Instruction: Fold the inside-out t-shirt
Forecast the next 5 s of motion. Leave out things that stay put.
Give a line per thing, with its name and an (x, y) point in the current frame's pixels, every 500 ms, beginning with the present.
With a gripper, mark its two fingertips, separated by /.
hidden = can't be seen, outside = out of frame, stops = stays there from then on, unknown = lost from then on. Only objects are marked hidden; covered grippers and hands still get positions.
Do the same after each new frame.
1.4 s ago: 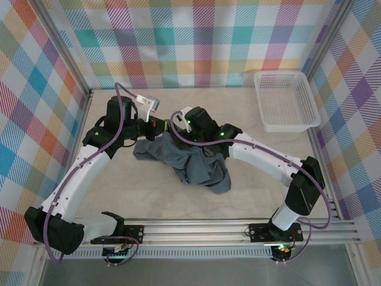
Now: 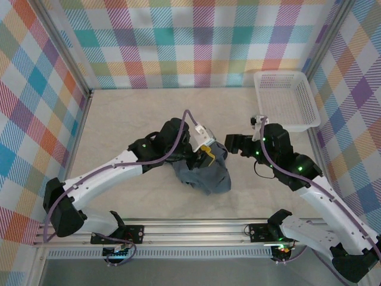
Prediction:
dark gray t-shirt: (201, 166) (199, 165) (197, 164) (196, 163) (196, 163) (197, 162) (198, 157) (188, 145) (175, 132) (171, 122) (204, 126)
robot's left gripper: (210, 150)/(213, 157) (178, 144)/(186, 147) (176, 146)/(184, 148) (176, 145)/(184, 147) (176, 145)/(184, 147) (160, 147)/(177, 148) (150, 172)/(168, 163) (169, 154)/(170, 153) (121, 53)/(122, 53) (144, 33)/(145, 33) (166, 66)/(178, 62)
robot's right gripper: (228, 137)/(246, 137) (222, 179)/(235, 179) (216, 189)/(225, 186) (214, 186)/(219, 185) (216, 187)/(218, 186) (207, 172)/(207, 172) (216, 119)/(216, 119) (216, 121)/(216, 121) (225, 118)/(225, 118) (222, 123)/(222, 123) (247, 108)/(248, 108)

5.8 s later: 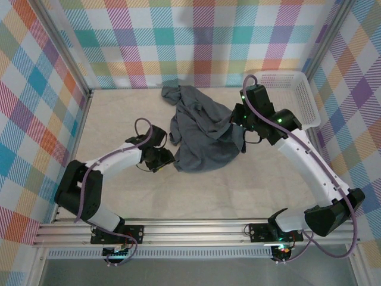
dark gray t-shirt: (204, 129) (204, 129) (204, 123) (205, 159) (205, 166) (205, 170) (205, 170) (204, 170) (202, 137) (198, 81) (190, 85)
robot's left gripper: (162, 167)/(171, 162) (173, 163)/(173, 163) (142, 98)/(142, 98) (142, 95)/(142, 94) (146, 132)/(152, 130) (153, 151)/(159, 150) (155, 151)/(162, 150) (154, 153)/(155, 153) (140, 98)/(140, 98) (67, 33)/(67, 33) (27, 25)/(27, 25)
robot's right gripper: (238, 113)/(239, 113) (239, 117)/(239, 117) (281, 95)/(281, 95) (282, 80)/(282, 80) (258, 115)/(258, 115) (256, 119)/(256, 119) (256, 119)/(256, 119) (255, 120)/(255, 120) (268, 73)/(269, 73) (341, 20)/(341, 20) outside

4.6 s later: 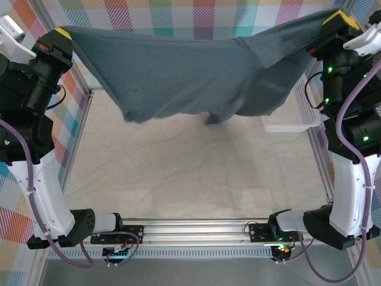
dark gray t-shirt: (198, 70) (188, 88) (195, 123) (190, 164) (190, 164) (190, 158) (187, 145) (186, 139) stops
robot's left gripper: (62, 31)/(62, 30) (21, 27)/(21, 27) (93, 48)/(93, 48) (112, 82)/(119, 76) (148, 118)/(148, 118) (137, 135)/(138, 135) (137, 112)/(137, 111) (124, 96)/(126, 94) (135, 141)/(141, 138) (132, 142)/(140, 138) (120, 159)/(129, 154)
robot's right gripper: (342, 12)/(342, 12) outside outside (238, 51)/(254, 50) (239, 131)/(240, 131) (233, 137)/(234, 137) (225, 112)/(225, 112) (245, 120)/(247, 121) (239, 200)/(246, 203) (233, 209)/(240, 212) (241, 181)/(241, 181)

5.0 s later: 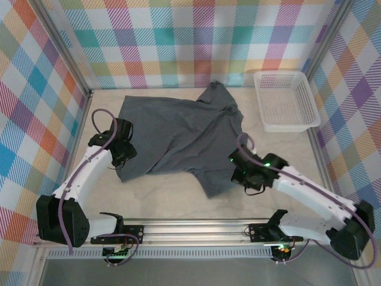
robot's left gripper: (120, 159)/(129, 154) (120, 180)/(130, 175) (128, 174)/(129, 173) (125, 178)/(132, 173) (127, 178)/(133, 173) (128, 172)/(129, 171) (125, 181)/(132, 174) (129, 177)/(131, 175) (133, 177)/(133, 177) (119, 149)/(119, 149) (114, 150)/(117, 146)
robot's right gripper: (242, 179)/(242, 179) (251, 161)/(252, 161) (253, 162)/(253, 162) (253, 162)/(253, 162) (252, 162)/(252, 163) (251, 163)/(251, 163) (250, 163)/(250, 163) (250, 163)/(250, 163) (250, 163)/(250, 163) (251, 154)/(251, 154) (251, 148)/(251, 148)

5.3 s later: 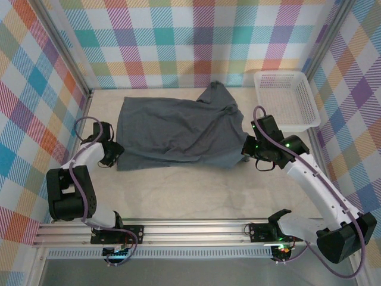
dark gray t-shirt: (183, 130) (183, 130) (183, 130) (183, 130) (183, 130) (183, 130) (180, 82) (182, 86) (163, 93) (177, 54) (192, 95)
robot's left gripper: (112, 160)/(118, 153) (119, 157)/(123, 152) (121, 160)/(124, 156) (117, 165)/(121, 159) (118, 164)/(122, 158) (122, 159)/(122, 159) (53, 58)/(53, 58) (15, 34)/(15, 34) (22, 17)/(22, 17) (51, 17)/(51, 17) (111, 101)/(111, 101)
robot's right gripper: (249, 148)/(249, 148) (248, 148)/(248, 148) (248, 148)/(248, 148) (247, 148)/(247, 148) (247, 148)/(247, 148) (247, 148)/(247, 148) (289, 51)/(290, 51) (350, 14)/(350, 14) outside outside (252, 81)/(252, 81)

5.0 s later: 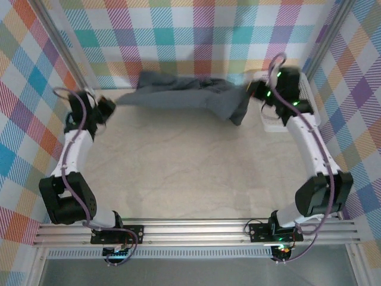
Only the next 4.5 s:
dark gray t-shirt: (192, 95) (189, 116) (191, 129) (193, 140) (192, 140) (187, 141) (184, 142) stops
robot's left gripper: (112, 103)/(112, 103) (114, 136)/(114, 136) (98, 153)/(111, 141) (133, 122)/(133, 122) (131, 128)/(131, 128) (127, 115)/(127, 115) (112, 123)/(117, 116) (107, 151)/(114, 144) (105, 176)/(113, 168) (111, 180)/(118, 172)
robot's right gripper: (251, 85)/(251, 85) (255, 133)/(255, 133) (268, 145)/(275, 154) (243, 126)/(247, 129) (244, 160)/(244, 160) (228, 176)/(229, 177) (240, 169)/(246, 174) (234, 176)/(238, 179) (239, 165)/(240, 165) (230, 181)/(232, 182)

